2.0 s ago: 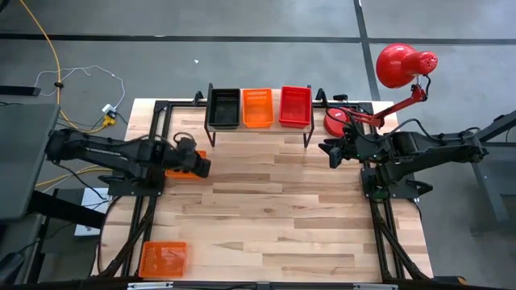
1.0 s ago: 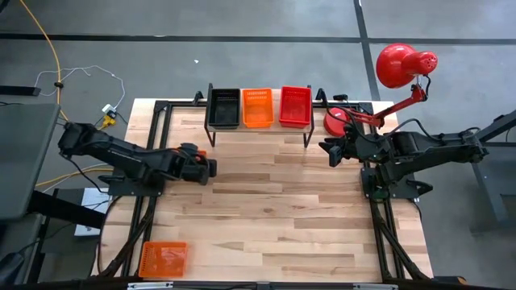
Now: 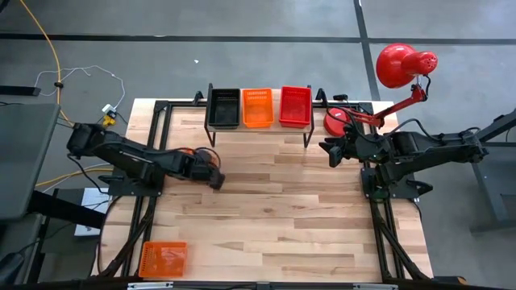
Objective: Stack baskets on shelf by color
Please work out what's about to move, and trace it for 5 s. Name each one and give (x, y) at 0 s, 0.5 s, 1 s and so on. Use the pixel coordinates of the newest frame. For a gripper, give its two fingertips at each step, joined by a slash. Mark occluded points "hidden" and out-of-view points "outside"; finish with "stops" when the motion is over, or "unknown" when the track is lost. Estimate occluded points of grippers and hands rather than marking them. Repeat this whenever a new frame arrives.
orange plastic basket: (195, 163) (224, 169) (248, 120) (258, 105) (260, 103) (259, 106) stops
robot's left gripper: (209, 173)/(209, 174) (215, 200)/(215, 200) (246, 126)/(246, 126) (257, 115)/(257, 115) (254, 119)/(254, 119) (256, 120)/(256, 120) (255, 114)/(255, 122) (238, 133)/(239, 143) (200, 190)/(205, 197) (183, 240)/(190, 244) (179, 256)/(188, 258)
robot's right gripper: (319, 143)/(323, 140) (319, 143)/(323, 140) (319, 143)/(323, 140) (319, 142)/(324, 139) (319, 142)/(324, 139) (319, 142)/(324, 139) (319, 142)/(324, 139) (318, 144)/(323, 140) (317, 148)/(321, 145) (317, 151)/(321, 148) (319, 155)/(324, 152)

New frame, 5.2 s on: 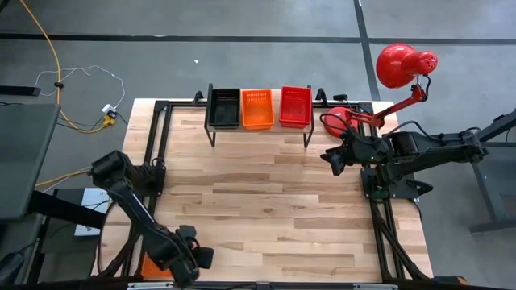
orange plastic basket: (163, 259) (173, 253) (213, 211) (246, 144) (257, 99) (256, 101) (257, 103) stops
robot's left gripper: (185, 255)/(195, 257) (190, 252)/(199, 254) (229, 223)/(229, 223) (248, 158)/(248, 158) (264, 117)/(264, 117) (263, 117)/(263, 117) (264, 117)/(264, 120) (267, 107)/(269, 117) (279, 87)/(282, 94) (287, 93)/(287, 93) (271, 93)/(271, 93)
robot's right gripper: (320, 156)/(324, 152) (320, 155)/(324, 151) (320, 154)/(324, 151) (321, 149)/(325, 147) (321, 147)/(326, 145) (322, 147)/(327, 144) (322, 147)/(327, 144) (322, 146)/(327, 143) (322, 145)/(327, 142) (323, 142)/(328, 140) (325, 137)/(330, 135)

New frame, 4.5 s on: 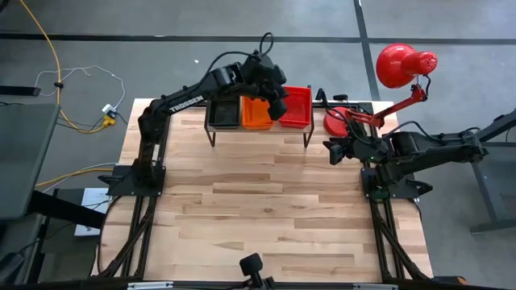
robot's left gripper: (287, 93)/(287, 93) (271, 93)/(271, 93) (271, 90)/(271, 90) (268, 100)/(268, 100) (263, 90)/(263, 90) (256, 125)/(256, 125) (230, 154)/(230, 154) (211, 159)/(211, 159) (208, 167)/(208, 167) stops
robot's right gripper: (323, 142)/(328, 140) (325, 137)/(330, 135) (325, 133)/(331, 133) (325, 130)/(331, 130) (324, 131)/(330, 130) (319, 140)/(323, 136) (315, 145)/(318, 140) (312, 145)/(315, 141) (312, 146)/(315, 142) (329, 152)/(329, 149) (330, 154)/(330, 154)

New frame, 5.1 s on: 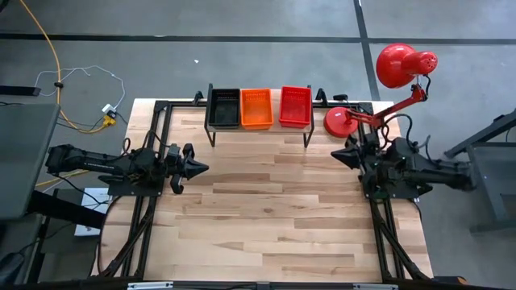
robot's left gripper: (209, 169)/(209, 169) (209, 169)/(209, 169) (209, 169)/(209, 169) (205, 169)/(205, 169) (203, 172)/(203, 172) stops
robot's right gripper: (331, 154)/(331, 154) (326, 161)/(326, 161) (324, 165)/(324, 165) stops

